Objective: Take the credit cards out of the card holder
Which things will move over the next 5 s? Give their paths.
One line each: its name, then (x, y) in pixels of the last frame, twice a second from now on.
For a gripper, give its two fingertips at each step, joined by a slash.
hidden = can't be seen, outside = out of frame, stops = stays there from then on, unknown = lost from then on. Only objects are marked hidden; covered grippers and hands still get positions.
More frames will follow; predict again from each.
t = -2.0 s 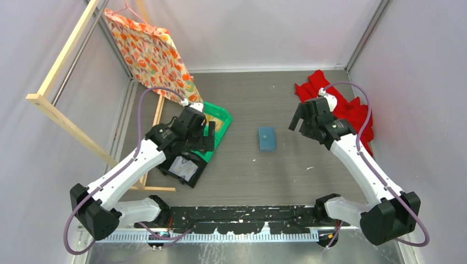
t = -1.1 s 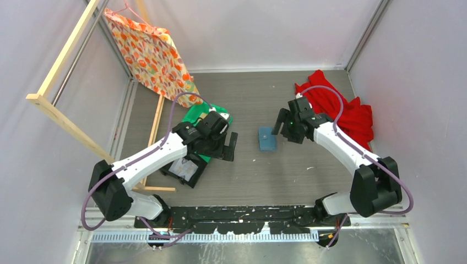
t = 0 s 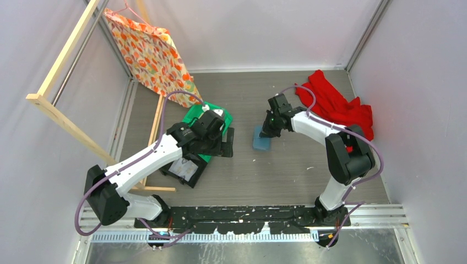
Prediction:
blue card holder: (262, 139) (245, 160) (244, 160) (244, 160) (244, 161) (244, 161) (246, 161) (250, 159) (254, 158) (257, 159) (254, 167)
robot's left gripper: (211, 152)/(232, 153) (212, 153)/(233, 155) (230, 155)/(247, 157) (234, 156)/(244, 158) (236, 156)/(244, 157) (240, 156)/(240, 156) (238, 157)/(238, 157) (243, 152)/(244, 152) (247, 153)/(247, 152) (260, 149)/(260, 149) (242, 173)/(242, 173)
robot's right gripper: (260, 136)/(260, 136) (241, 155)/(246, 157) (267, 142)/(278, 148) (276, 151)/(289, 158) (275, 153)/(287, 160) (268, 152)/(281, 160) (251, 155)/(263, 163) (248, 156)/(256, 165) (260, 147)/(272, 154) (267, 150)/(279, 156) (265, 155)/(275, 159)

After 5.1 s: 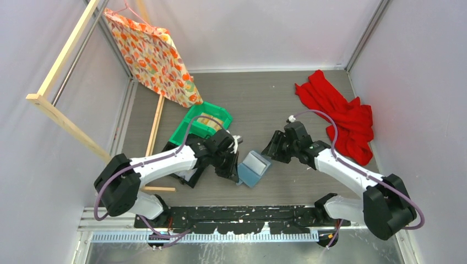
blue card holder: (253, 169) (254, 167) (255, 165) stops
robot's left gripper: (238, 179)/(238, 179) (232, 176)/(232, 176) (232, 165)/(233, 165) (232, 165)/(233, 165) (233, 153)/(236, 153) (220, 141)/(227, 142) (241, 143)/(248, 142) (262, 151)/(268, 150) (252, 156)/(257, 155) (249, 161)/(254, 160) (249, 162)/(253, 161)
robot's right gripper: (263, 153)/(271, 157) (259, 153)/(261, 154) (258, 156)/(264, 158) (261, 159)/(267, 161) (251, 156)/(256, 158) (246, 159)/(251, 161) (254, 154)/(262, 156) (274, 160)/(275, 160) (270, 158)/(272, 159) (266, 157)/(269, 158) (266, 156)/(268, 157)

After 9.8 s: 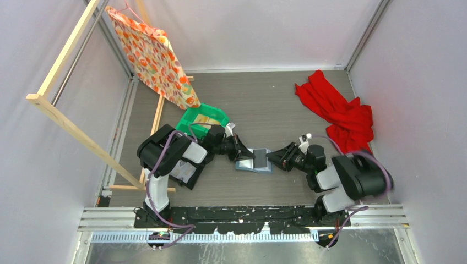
blue card holder: (254, 160) (263, 166) (261, 167) stops
black credit card: (260, 158) (270, 164) (268, 166) (267, 166) (266, 166) (266, 166) (264, 167) (259, 167) (255, 167) stops
robot's left gripper: (254, 156)/(255, 156) (264, 160)/(264, 160) (261, 163)/(261, 163) (261, 163)/(261, 163) (261, 163)/(261, 163) (259, 165)/(259, 165) (257, 164)/(257, 164) (252, 163)/(253, 163) (249, 163)/(250, 163) (248, 166)/(252, 162) (249, 170)/(254, 166)
robot's right gripper: (267, 154)/(268, 157) (279, 158)/(285, 163) (277, 167)/(282, 172) (274, 163)/(277, 166) (272, 162)/(274, 165) stops

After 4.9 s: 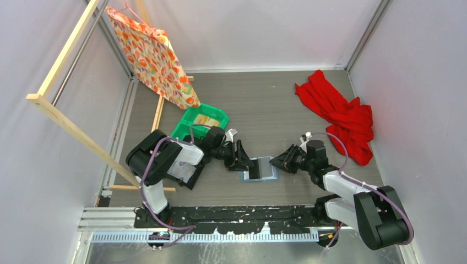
black credit card: (254, 169) (254, 169) (255, 169) (252, 169) (247, 168) (249, 159) (250, 154) (251, 153) (251, 151) stops
robot's left gripper: (248, 169)/(254, 165) (250, 170)/(255, 166) (254, 168)/(254, 168) (246, 169)/(247, 169) (243, 166)/(243, 166) (244, 157)/(244, 157) (244, 154)/(244, 154) (245, 152)/(245, 152) (245, 151)/(245, 151) (246, 148)/(246, 147) (244, 150)/(249, 145)
robot's right gripper: (271, 161)/(273, 163) (271, 161)/(272, 163) (271, 161)/(272, 163) (271, 161)/(272, 162) (272, 160)/(277, 164) (268, 151)/(276, 157) (261, 140)/(264, 147) (251, 151)/(252, 154) (253, 152)/(253, 154) (254, 147)/(253, 149) (254, 146)/(254, 146)

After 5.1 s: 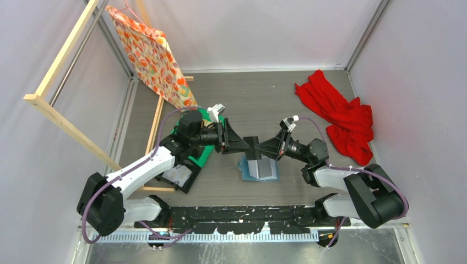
black credit card: (252, 148) (249, 149) (209, 135) hidden hidden hidden hidden hidden hidden hidden hidden
robot's left gripper: (245, 149)/(248, 145) (250, 148)/(250, 148) (207, 131)/(208, 131) (184, 131)/(184, 131) (179, 135)/(179, 135) (184, 138)/(184, 138) (184, 140)/(185, 140) (183, 138)/(187, 142) (194, 138)/(202, 141) (238, 163)/(245, 163) (257, 166)/(262, 165)
robot's right gripper: (254, 146)/(254, 146) (254, 146)/(253, 148) (257, 136)/(264, 142) (260, 145)/(271, 152) (258, 147)/(269, 154) (258, 146)/(269, 154) (258, 146)/(268, 154) (258, 147)/(268, 155) (261, 151)/(273, 158) (269, 161)/(274, 163) (268, 162)/(271, 164)

